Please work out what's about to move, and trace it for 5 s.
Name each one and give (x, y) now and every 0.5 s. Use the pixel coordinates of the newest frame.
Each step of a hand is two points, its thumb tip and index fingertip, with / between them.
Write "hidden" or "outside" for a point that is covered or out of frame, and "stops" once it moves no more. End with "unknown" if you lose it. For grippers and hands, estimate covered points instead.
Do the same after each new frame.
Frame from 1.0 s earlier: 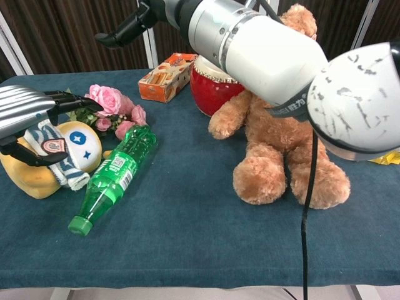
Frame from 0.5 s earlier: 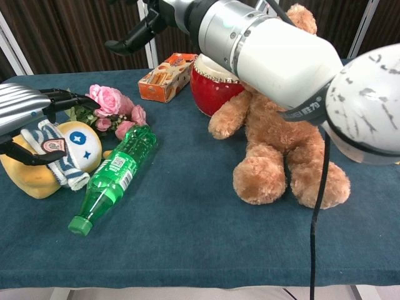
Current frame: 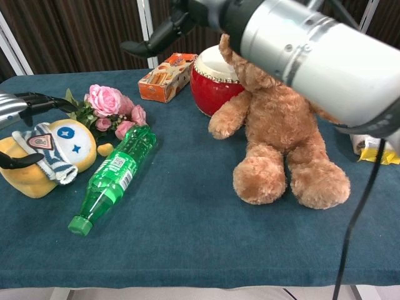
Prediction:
right robot hand: (122, 46)/(121, 0) (245, 87)/(197, 9) (378, 182)/(325, 108) (384, 136)/(360, 79) (381, 119)/(371, 76) (359, 125)/(350, 87) (348, 121)/(344, 91) (347, 117)/(352, 95) (356, 115)/(362, 97) (358, 114)/(364, 95) (356, 110)/(362, 92)

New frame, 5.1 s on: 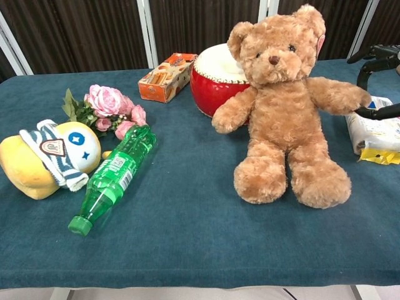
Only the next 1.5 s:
right robot hand: (355, 109)/(362, 91) (357, 113)/(354, 89) outside outside

